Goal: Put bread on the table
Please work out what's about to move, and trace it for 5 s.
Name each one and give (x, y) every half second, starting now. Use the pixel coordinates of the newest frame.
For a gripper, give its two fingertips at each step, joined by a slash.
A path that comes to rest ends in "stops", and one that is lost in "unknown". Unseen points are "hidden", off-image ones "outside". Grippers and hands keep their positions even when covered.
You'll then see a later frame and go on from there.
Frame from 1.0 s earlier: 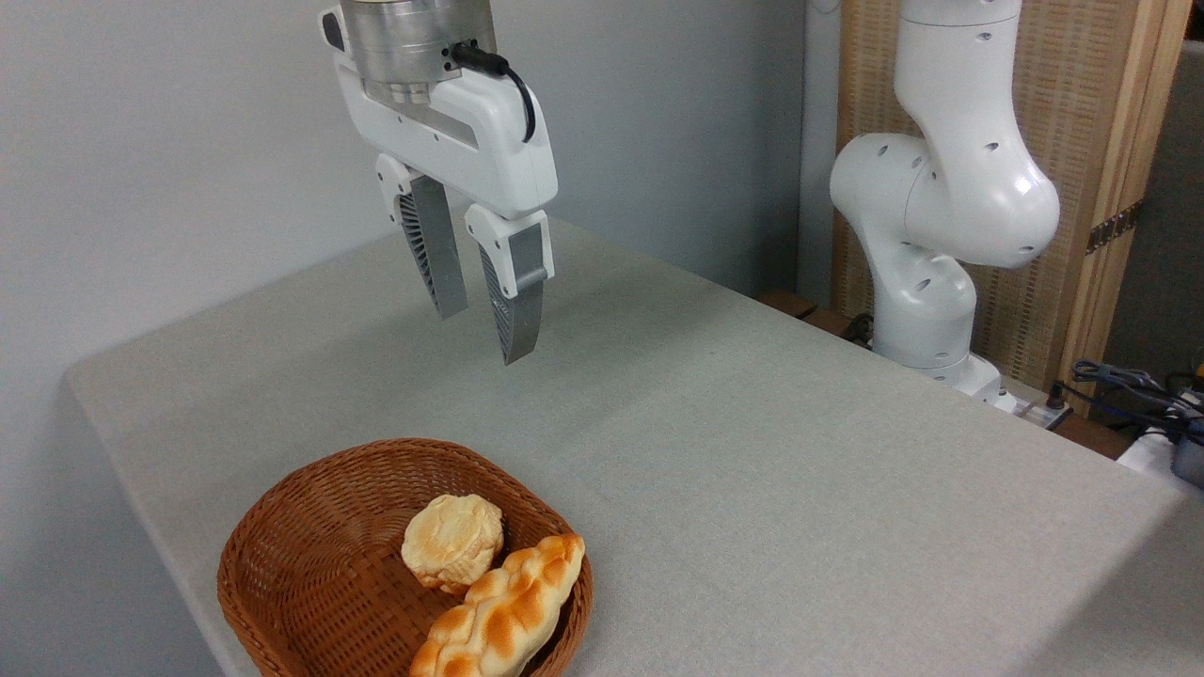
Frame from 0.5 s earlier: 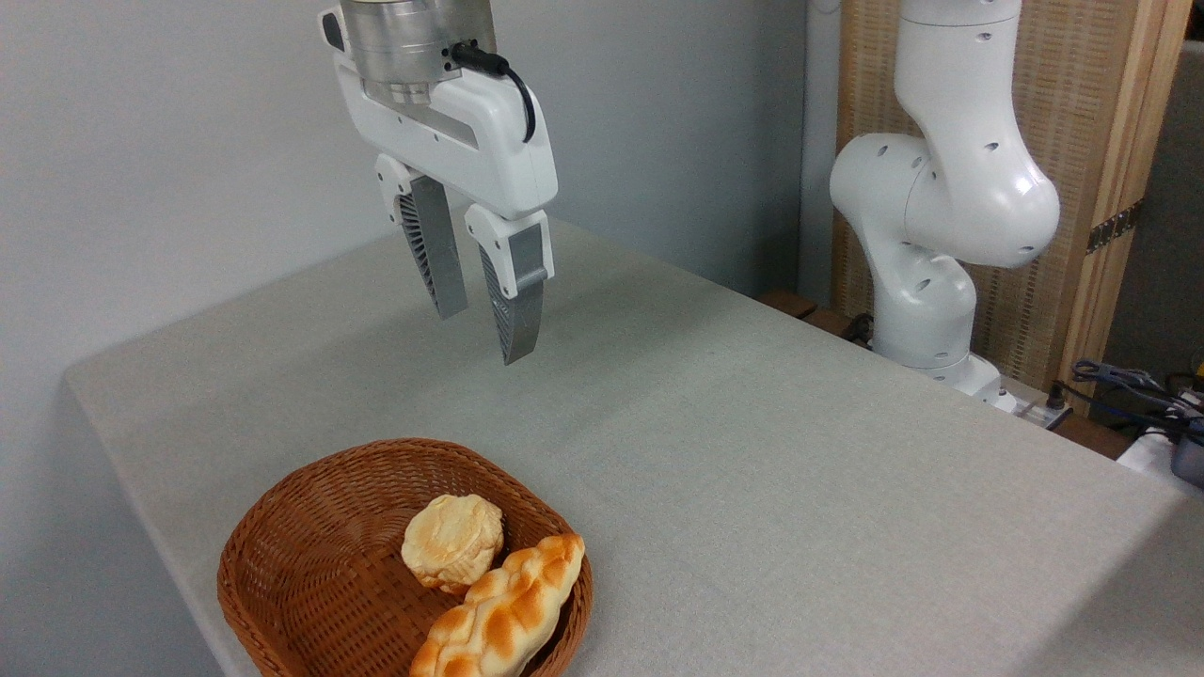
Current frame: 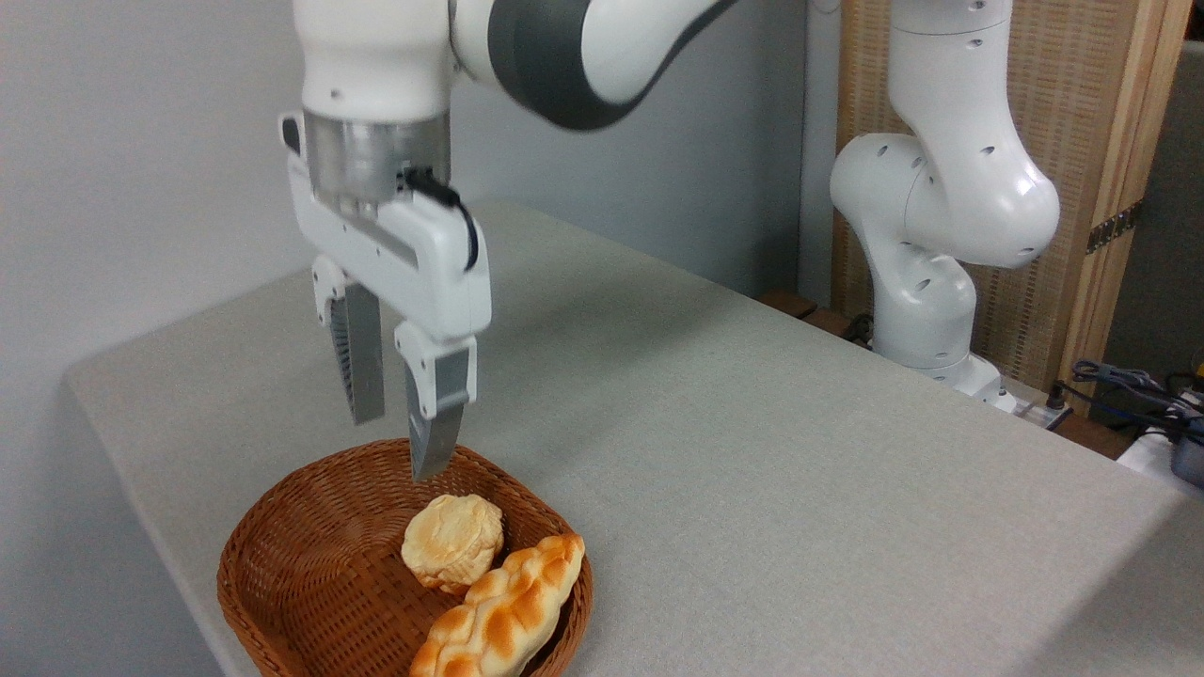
round pale bread roll: (451, 542) (458, 545) (463, 551) (453, 530) (437, 444) (525, 391) (433, 434) stops
robot gripper: (369, 419)/(427, 478) (419, 513)/(460, 558) (439, 546)/(476, 590) (430, 524)/(466, 568) (418, 424)/(447, 460) (493, 318)/(519, 346) (470, 325)/(499, 357) (418, 278)/(484, 323) (422, 291)/(488, 334) (426, 304)/(492, 345) (429, 314)/(495, 354)

